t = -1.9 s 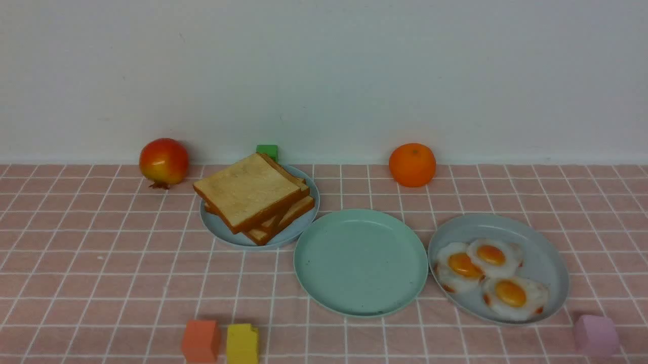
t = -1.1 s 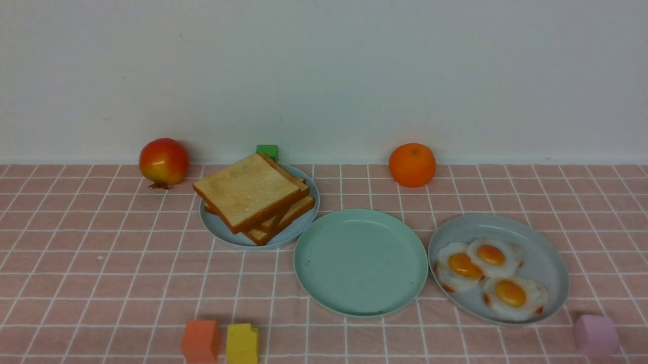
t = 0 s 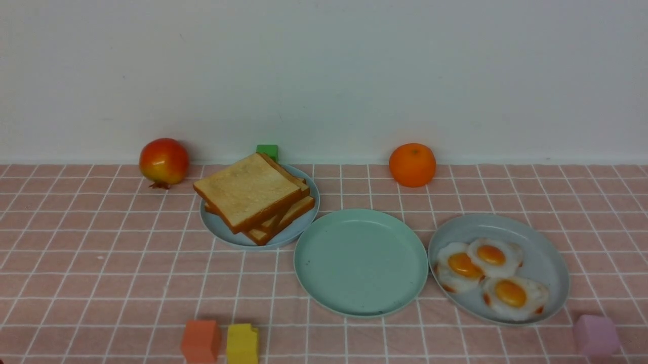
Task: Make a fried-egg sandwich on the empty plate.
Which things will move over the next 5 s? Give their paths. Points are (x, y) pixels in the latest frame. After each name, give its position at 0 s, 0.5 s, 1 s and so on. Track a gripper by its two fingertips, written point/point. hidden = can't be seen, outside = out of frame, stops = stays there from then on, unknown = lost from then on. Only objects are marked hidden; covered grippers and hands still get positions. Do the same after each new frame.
slice of toast: (249, 191) (249, 191) (249, 191) (249, 191) (249, 191) (249, 191) (249, 191) (249, 191) (250, 193) (278, 203) (324, 219)
robot's left gripper: outside outside outside outside (51, 212)/(70, 194) (133, 209)/(151, 195) (175, 192)/(200, 175) (196, 195)/(218, 178) (201, 189)/(214, 179) (203, 179)/(210, 173) (215, 122)/(222, 116)
robot's right gripper: outside outside outside outside outside outside (542, 294)/(559, 282) (539, 265)/(556, 254) (534, 267)/(550, 257) (532, 269)/(549, 260) (599, 270)/(625, 268)

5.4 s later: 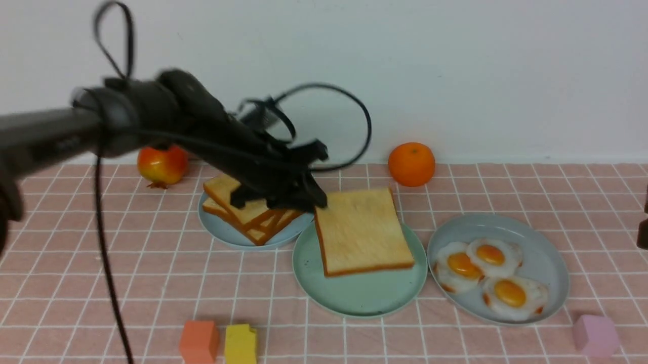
slice of toast: (361, 232) (362, 258) (362, 266) stops
fried egg: (494, 257) (494, 257) (494, 257) (494, 257) (494, 257) (493, 257) (491, 256) (503, 262) (498, 262) (470, 231) (375, 241)
robot's left gripper: (320, 202)/(327, 197) (320, 227)/(328, 222) (300, 224)/(340, 202) (176, 143)/(221, 138) (184, 179)/(225, 170) (201, 177)/(241, 167) stops
robot's right gripper: (642, 235)/outside (604, 215)/(643, 224) (532, 193)/(594, 211) (498, 193)/(540, 219) (487, 220)/(526, 247) (498, 250)/(539, 273) (514, 262)/(518, 264) (529, 259)/(532, 260) (523, 255)/(526, 256) (516, 214)/(519, 215) (387, 222)/(390, 222)

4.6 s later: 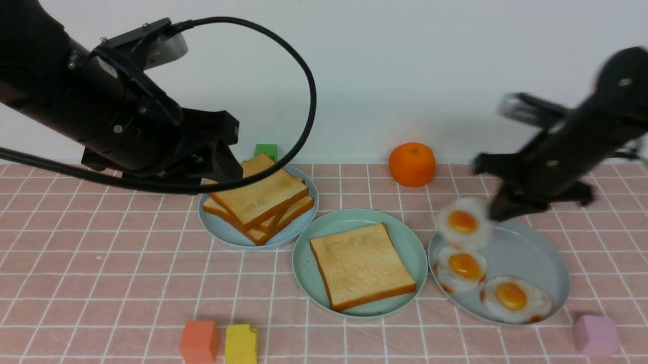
fried egg: (464, 223) (353, 246) (353, 253) (352, 259) (352, 259) (352, 259) (352, 259) (352, 259) (352, 259) hidden hidden
slice of toast: (256, 190) (256, 190) (256, 190) (256, 190) (256, 190) (256, 190) (256, 189) (252, 173) (346, 206) (370, 241) (360, 246)
robot's left gripper: (201, 180)/(241, 170) (201, 180)/(241, 170) (201, 181)/(241, 172) (210, 187)/(247, 177) (179, 171)/(206, 154) (200, 183)/(223, 170) (213, 190)/(226, 182) (211, 158)/(220, 153) (305, 163)/(313, 159) (332, 209)/(340, 206) (321, 220)/(329, 217)
robot's right gripper: (493, 213)/(495, 214) (377, 231)/(379, 232) (373, 248)/(378, 248) (379, 182)/(414, 182) (399, 231)/(428, 220) (390, 257)/(418, 245) (390, 258)/(418, 246) (401, 259)/(429, 245) (505, 226)/(539, 214) (508, 221)/(542, 208) (506, 217)/(540, 205)

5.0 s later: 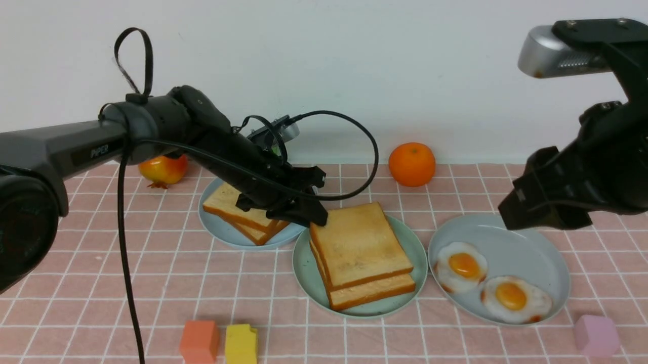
robot's left gripper: (321, 220)/(329, 217) (308, 227)/(334, 219) (291, 174)/(321, 167) (294, 42)/(295, 41) (76, 276)/(78, 276) outside outside outside outside stops
robot's right gripper: (506, 217)/(540, 205) (498, 195)/(529, 184) (562, 198)/(566, 197) outside outside outside outside outside outside outside outside

